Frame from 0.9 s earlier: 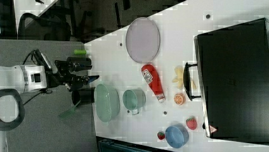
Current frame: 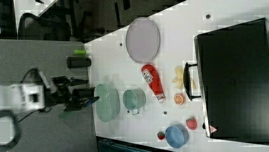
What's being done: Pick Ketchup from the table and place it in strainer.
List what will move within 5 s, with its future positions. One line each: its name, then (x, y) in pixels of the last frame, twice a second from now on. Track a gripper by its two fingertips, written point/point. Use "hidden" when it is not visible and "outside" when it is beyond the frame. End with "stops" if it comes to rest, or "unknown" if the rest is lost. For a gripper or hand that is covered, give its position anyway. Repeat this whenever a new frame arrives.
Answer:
red ketchup bottle: (153, 81) (153, 81) (153, 81) (153, 81) (152, 81) (151, 81) (136, 82) (121, 83) (106, 86) (92, 98) (95, 101)
black robot gripper: (99, 98)/(88, 81) (120, 88)/(113, 79) (140, 78)/(136, 78) (150, 77)/(147, 76) (157, 79)/(152, 78) (161, 81)/(155, 80) (145, 83)/(140, 82) (130, 84)/(125, 83) (115, 87)/(111, 87) (100, 100)/(97, 99) (100, 105)/(97, 104)

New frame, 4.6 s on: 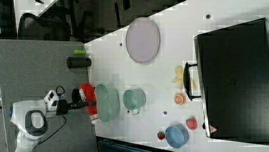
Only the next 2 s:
red ketchup bottle: (89, 101) (98, 102) (106, 102) stops
black robot gripper: (96, 104)/(94, 102) (101, 105)/(98, 104) (105, 107)/(102, 105) (100, 103)/(95, 98) (89, 98)/(83, 85)

